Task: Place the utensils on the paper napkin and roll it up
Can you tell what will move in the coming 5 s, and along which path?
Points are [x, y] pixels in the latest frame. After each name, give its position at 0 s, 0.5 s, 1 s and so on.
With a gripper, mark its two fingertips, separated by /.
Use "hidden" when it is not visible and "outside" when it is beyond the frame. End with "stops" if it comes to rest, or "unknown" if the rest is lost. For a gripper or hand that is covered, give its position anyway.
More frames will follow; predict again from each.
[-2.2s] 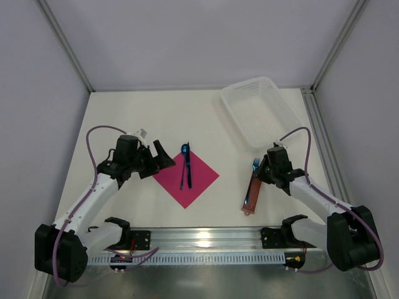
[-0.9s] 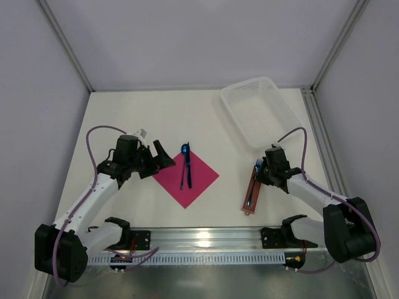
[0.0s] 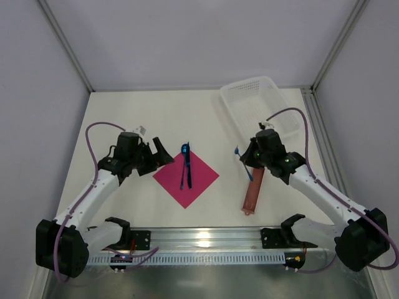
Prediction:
blue fork: [244, 164] [200, 164] hidden hidden [181, 167] stops
robot's left gripper: [157, 168]/[173, 160] [147, 168]/[165, 159] [140, 167]/[157, 156] [140, 168]/[157, 157] [140, 168]/[157, 157] [143, 168]/[158, 158] [166, 168]/[166, 168] [173, 163]/[173, 163] [178, 166]/[178, 166] stops
robot's right gripper: [242, 159]/[242, 159] [198, 161]/[198, 161] [182, 157]/[182, 157] [182, 160]/[182, 160] [182, 163]/[183, 163] [180, 163]/[181, 162] [198, 165]/[198, 165] [208, 173]/[209, 173] [210, 176]/[210, 176] stops

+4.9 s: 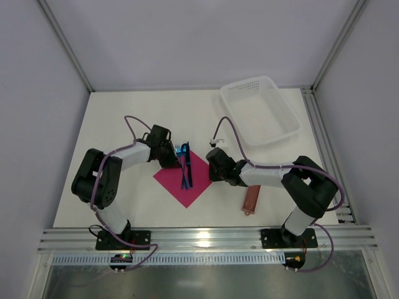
robot's left gripper: [180, 166]/[180, 166] [175, 161]/[176, 161] [165, 166]/[169, 165] [162, 179]/[169, 176] [152, 170]/[164, 165] [144, 170]/[158, 164] [146, 173]/[160, 167] [148, 175]/[161, 170] stops
robot's right gripper: [211, 174]/[212, 174] [218, 173]/[219, 173] [242, 184]/[242, 184] [240, 181]/[242, 182] [197, 196]/[209, 201] [185, 200]/[195, 208] [181, 195]/[191, 203] [188, 197]/[196, 204] [191, 200]/[196, 205] [190, 201]/[195, 207] [187, 203]/[192, 208]

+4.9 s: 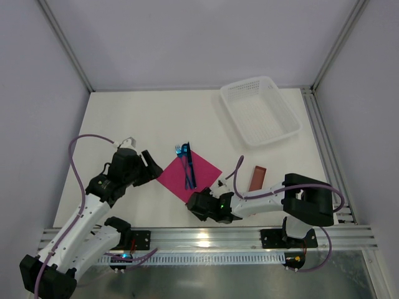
robot's left gripper: [149, 176]/[162, 170] [149, 175]/[162, 170] [150, 175]/[162, 170] [153, 176]/[164, 171] [157, 179]/[166, 176] [166, 187]/[172, 184] [175, 191]/[182, 188] [179, 194]/[187, 193] [182, 190]/[190, 190] [183, 192]/[191, 193] [191, 188]/[191, 188]
robot's right gripper: [188, 204]/[193, 210] [189, 201]/[193, 206] [193, 202]/[194, 203] [197, 196]/[198, 197] [195, 189]/[196, 189] [193, 185]/[194, 185] [194, 186]/[194, 187] [196, 188]/[197, 188] [197, 185]/[197, 185] [197, 184]/[197, 185] [200, 180]/[204, 181]

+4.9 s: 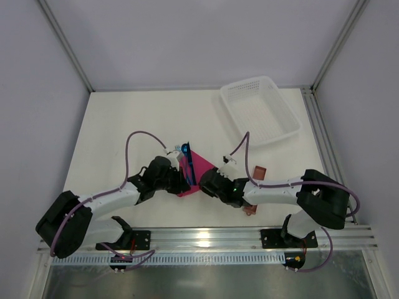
robot's left gripper: [190, 188]/[190, 188] [192, 183]/[192, 183] [192, 181]/[192, 181] [191, 179]/[191, 179] [182, 175]/[189, 175] [184, 178]/[187, 178] [188, 185]/[189, 185] [185, 185]/[187, 185] [183, 185]/[185, 185] stops
robot's right gripper: [200, 183]/[202, 184] [199, 179]/[206, 176] [196, 186]/[201, 180] [195, 186]/[199, 181] [197, 183]/[197, 182] [197, 181]/[197, 181] [199, 183]/[199, 183] [199, 183]/[199, 183] [199, 183]/[199, 182] [201, 176]/[202, 176] [189, 187]/[189, 187]

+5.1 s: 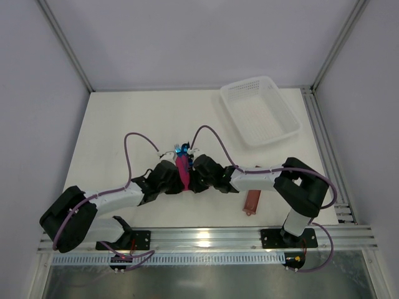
robot's left gripper: [182, 186]/[184, 186] [182, 186]/[184, 186] [184, 184]/[185, 184] [186, 188]/[187, 188] [181, 189]/[181, 189] [172, 189]/[172, 189] [175, 187]/[176, 187] [181, 189]/[181, 188] stops
robot's right gripper: [189, 188]/[190, 188] [190, 188]/[191, 187] [190, 187]/[191, 187] [190, 187]/[191, 187] [191, 187]/[191, 187] [191, 187]/[191, 187] [191, 187]/[191, 187] [191, 188]/[191, 187] [195, 189]/[195, 188] [201, 187]/[201, 186] [204, 185]/[205, 185]

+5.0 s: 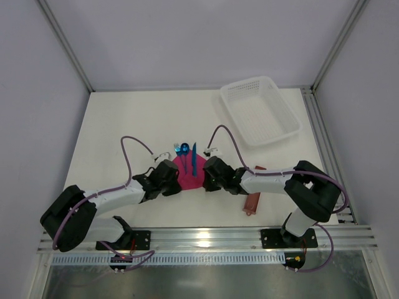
robot's left gripper: [180, 188]/[180, 188] [178, 189]/[179, 189] [185, 183]/[187, 183] [188, 178]/[190, 178] [186, 178]/[188, 178] [186, 178]/[187, 178] [186, 178]/[187, 178] [186, 178]/[187, 178] [185, 178]/[186, 177] [189, 178]/[191, 177] [190, 178]/[191, 177]
robot's right gripper: [204, 185]/[205, 185] [208, 184]/[208, 184] [207, 181]/[207, 181] [200, 165]/[200, 165] [198, 163]/[199, 163] [197, 163]/[198, 163] [196, 163]/[197, 163] [193, 164]/[193, 164] [196, 166]/[200, 165] [208, 169]/[222, 171] [211, 168]/[226, 175]

